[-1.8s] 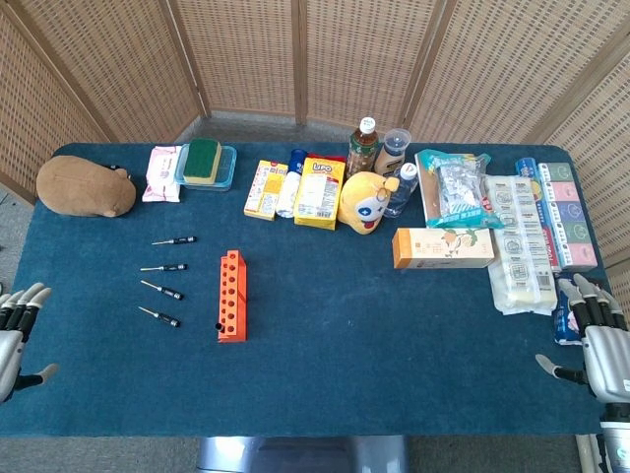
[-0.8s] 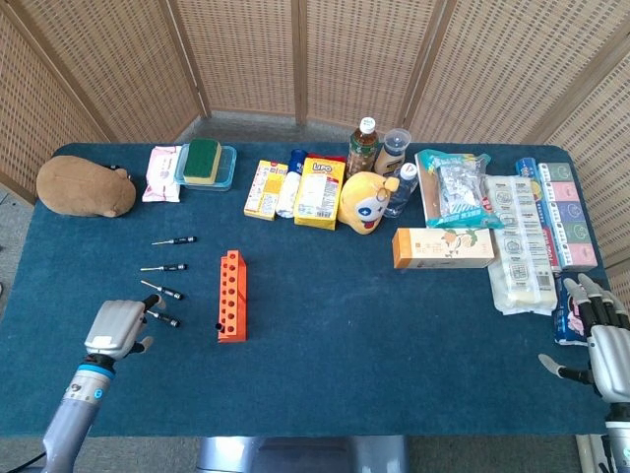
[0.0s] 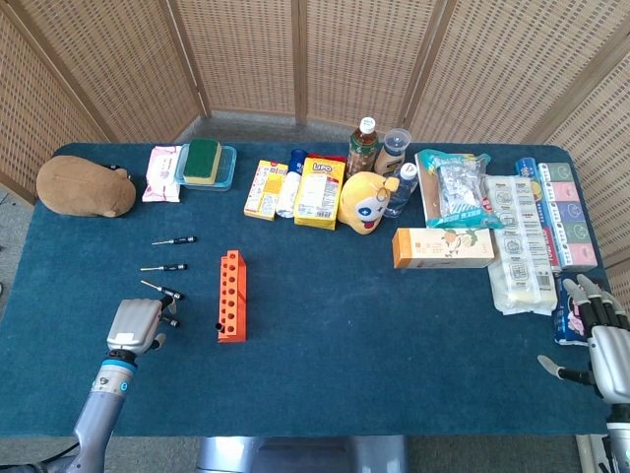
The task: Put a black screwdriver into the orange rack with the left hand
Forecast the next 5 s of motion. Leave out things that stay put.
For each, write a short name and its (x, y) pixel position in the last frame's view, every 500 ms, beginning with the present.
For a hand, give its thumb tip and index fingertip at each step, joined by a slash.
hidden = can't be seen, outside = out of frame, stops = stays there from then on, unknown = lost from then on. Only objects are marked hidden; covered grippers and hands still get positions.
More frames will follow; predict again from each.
small black screwdriver: (160, 316) (160, 316) (160, 316) (160, 316) hidden (165, 312) (161, 316) (155, 316) (161, 315) (181, 316) (194, 317)
left robot hand: (163, 336)/(174, 310) (165, 332)/(175, 312) (169, 330)/(178, 314) (172, 327)/(181, 316) (174, 325)/(180, 320) (171, 324)/(176, 322) (160, 323)/(166, 318) (151, 321)/(158, 316) (156, 320)/(163, 315) (170, 321)/(178, 316) (182, 321)/(189, 317)

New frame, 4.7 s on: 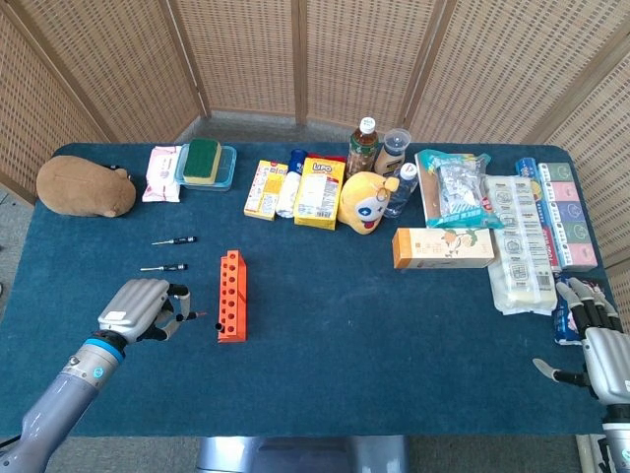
small black screwdriver: (190, 316) (196, 318) (204, 320) (209, 321) (211, 320) (213, 317) (218, 317) stops
left robot hand: (178, 321)/(185, 316) (184, 321)/(191, 317) (193, 322)/(200, 318) (200, 324)/(206, 319) (201, 323)/(207, 318) (204, 318)/(210, 314) (209, 317)/(217, 311) (210, 315)/(221, 296) (208, 311)/(223, 275) (208, 310)/(225, 263) (212, 309)/(229, 262)

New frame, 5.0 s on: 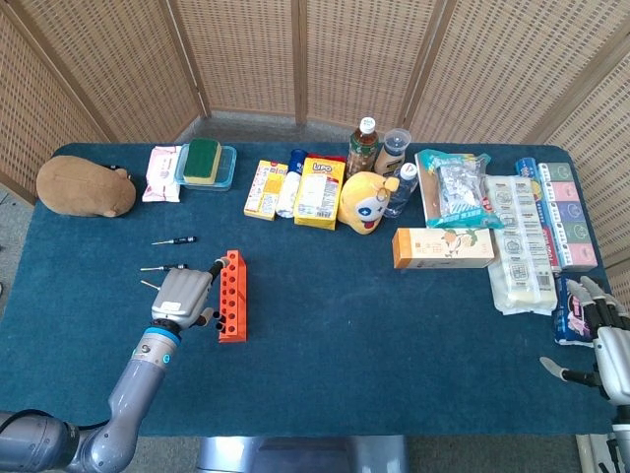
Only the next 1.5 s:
left robot hand: (212, 309)/(229, 262) (215, 310)/(233, 264) (186, 313)/(207, 249) (117, 326)/(122, 252)

